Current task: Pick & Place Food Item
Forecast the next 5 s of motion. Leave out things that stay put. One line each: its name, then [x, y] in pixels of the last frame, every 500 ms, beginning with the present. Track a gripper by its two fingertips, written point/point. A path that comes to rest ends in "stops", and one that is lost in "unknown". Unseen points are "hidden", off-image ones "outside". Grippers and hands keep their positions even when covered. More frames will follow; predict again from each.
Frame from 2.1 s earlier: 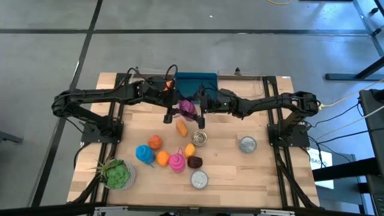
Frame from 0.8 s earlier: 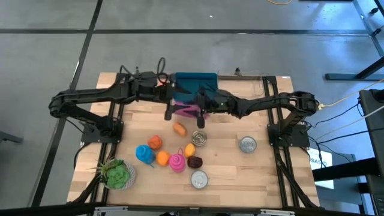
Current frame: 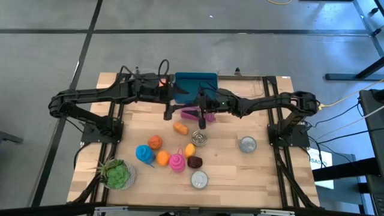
purple bottle: [196, 115] [194, 119] [193, 120] [194, 120] [193, 120] [193, 120] [193, 119] [192, 119] [190, 120] [189, 114] [194, 94]
robot's left gripper: [188, 93]/[188, 105] [179, 102]/[178, 112] [169, 104]/[169, 114] [166, 105]/[167, 115] stops
robot's right gripper: [183, 111]/[183, 106] [196, 106]/[197, 96] [203, 113]/[204, 103] [206, 120]/[208, 111] [204, 124]/[206, 116] [205, 130]/[207, 122] [204, 129]/[205, 121] [204, 129]/[206, 122] [203, 129]/[205, 122] [202, 122]/[203, 115] [209, 101]/[209, 93]

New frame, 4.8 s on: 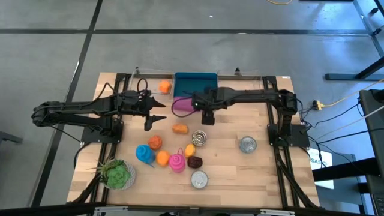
purple bottle: [190, 104] [199, 79] [205, 71] [198, 75] [197, 82] [201, 95] [204, 108] [203, 113] [202, 114] [203, 112] [201, 108]
robot's left gripper: [166, 106]/[166, 116] [165, 106]/[166, 116] [165, 106]/[166, 116] [165, 105]/[166, 115] [167, 105]/[168, 115] [168, 105]/[170, 114] [170, 105]/[172, 114] [179, 110]/[180, 119] [183, 108]/[184, 117] [180, 109]/[182, 118] [179, 110]/[180, 119]
robot's right gripper: [205, 110]/[206, 103] [219, 84]/[220, 76] [223, 78]/[225, 70] [214, 86]/[216, 78] [213, 92]/[215, 84] [219, 102]/[220, 94] [222, 113]/[222, 105] [222, 117]/[221, 109] [220, 117]/[219, 109] [225, 110]/[224, 102] [223, 110]/[222, 102]

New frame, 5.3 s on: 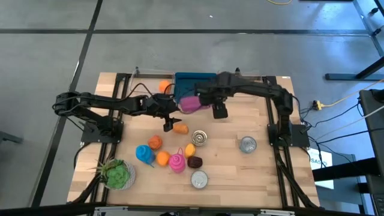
purple bottle: [197, 103] [210, 95] [222, 104] [227, 113] [224, 118] [220, 117] [217, 116] [212, 117] [205, 116] stops
robot's left gripper: [180, 109]/[181, 119] [180, 109]/[181, 118] [180, 109]/[181, 119] [181, 109]/[182, 118] [181, 109]/[182, 118] [181, 109]/[182, 118] [189, 112]/[189, 121] [196, 113]/[196, 122] [196, 112]/[196, 121] [195, 106]/[196, 117] [196, 107]/[197, 117]
robot's right gripper: [217, 105]/[216, 97] [231, 98]/[232, 89] [242, 110]/[242, 102] [245, 118]/[245, 110] [242, 122]/[242, 115] [231, 122]/[230, 114] [236, 120]/[236, 112] [229, 119]/[229, 111] [223, 118]/[221, 110] stops

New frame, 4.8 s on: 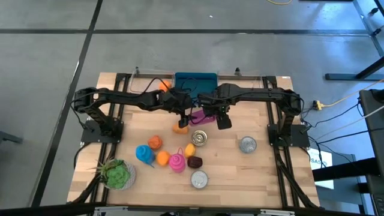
purple bottle: [203, 116] [203, 116] [202, 116] [202, 116] [200, 116] [198, 115] [195, 114] [194, 113] [194, 113] [192, 111] [190, 109]
robot's left gripper: [196, 106]/[196, 117] [195, 107]/[195, 119] [197, 110]/[195, 125] [197, 110]/[196, 125] [198, 108]/[199, 123] [197, 108]/[199, 122] [197, 109]/[200, 122] [198, 108]/[200, 118] [199, 108]/[200, 116] stops
robot's right gripper: [221, 118]/[219, 110] [221, 118]/[219, 110] [220, 118]/[218, 110] [219, 117]/[217, 110] [217, 117]/[215, 109] [215, 116]/[213, 109] [212, 116]/[210, 108] [212, 115]/[210, 108] [211, 115]/[209, 106] [211, 114]/[209, 104] [212, 115]/[209, 103]

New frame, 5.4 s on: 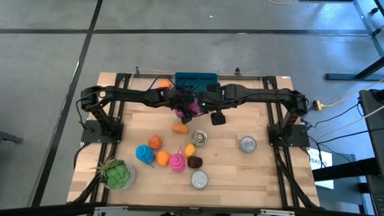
purple bottle: [188, 108] [182, 99] [176, 91] [170, 98] [173, 105] [183, 106] [188, 107] stops
robot's left gripper: [194, 103]/[196, 112] [185, 89]/[188, 98] [176, 88]/[179, 97] [174, 94]/[175, 104] [179, 100]/[179, 110] [189, 102]/[188, 111] [196, 105]/[193, 114] [196, 105]/[193, 114] stops
robot's right gripper: [212, 112]/[210, 98] [208, 104]/[209, 90] [197, 102]/[200, 88] [194, 103]/[194, 89] [190, 105]/[189, 90] [191, 104]/[189, 90] [192, 107]/[189, 92] [193, 107]/[189, 94] stops

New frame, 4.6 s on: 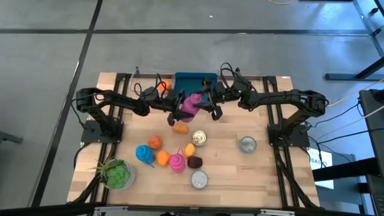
purple bottle: [191, 107] [190, 107] [189, 106] [188, 105] [188, 105] [188, 105] [189, 106] [190, 104] [192, 97] [198, 82] [200, 74]
robot's left gripper: [196, 104]/[193, 112] [196, 102]/[193, 112] [194, 101]/[190, 112] [193, 101]/[189, 112] [193, 100]/[189, 111] [194, 98]/[191, 110] [194, 98]/[190, 113] [188, 91]/[184, 107] [186, 92]/[184, 107] [185, 92]/[184, 107] [187, 96]/[185, 110]
robot's right gripper: [192, 105]/[190, 96] [192, 104]/[190, 95] [193, 103]/[190, 94] [193, 100]/[191, 91] [193, 100]/[191, 91] [193, 100]/[190, 91] [192, 101]/[190, 92] [192, 100]/[190, 92] [191, 94]/[191, 86] [194, 75]/[196, 67] [197, 66]/[200, 60]

